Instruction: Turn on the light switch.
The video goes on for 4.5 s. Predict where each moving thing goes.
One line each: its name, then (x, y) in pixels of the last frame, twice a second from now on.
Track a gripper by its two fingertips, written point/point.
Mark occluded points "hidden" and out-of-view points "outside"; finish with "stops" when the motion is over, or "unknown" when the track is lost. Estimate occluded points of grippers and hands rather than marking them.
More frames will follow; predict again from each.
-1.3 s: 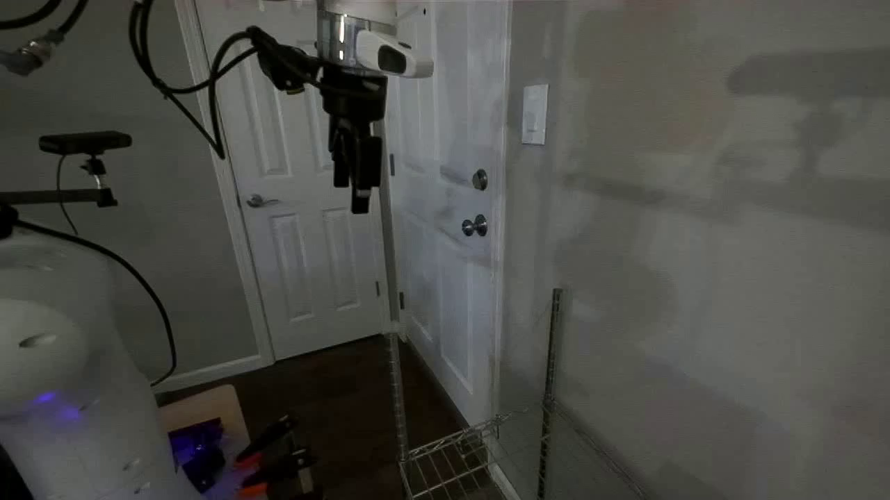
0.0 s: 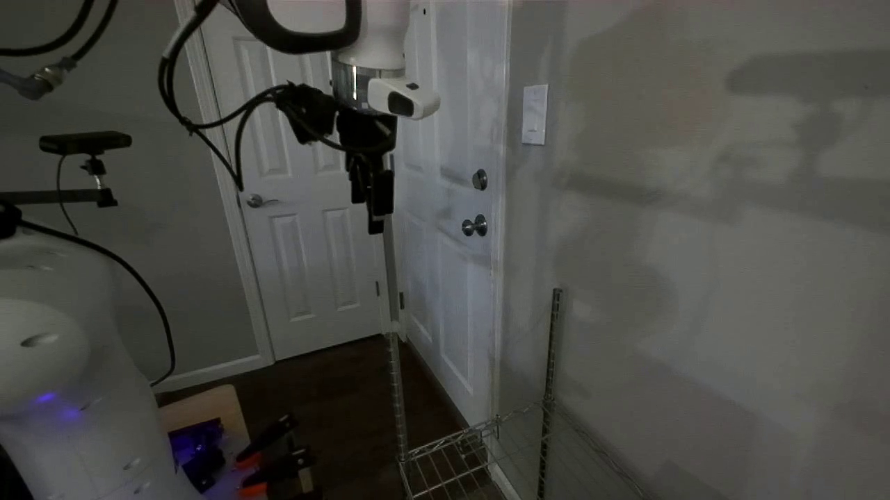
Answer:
black robot gripper: (375, 232)/(357, 203) (397, 237)/(385, 221) (404, 224)/(401, 222) (419, 209)/(416, 207) (423, 205)/(420, 203) (433, 198)/(430, 195) (453, 179)/(450, 176) (471, 154)/(468, 152) (496, 135)/(493, 133) (519, 114)/(516, 113)

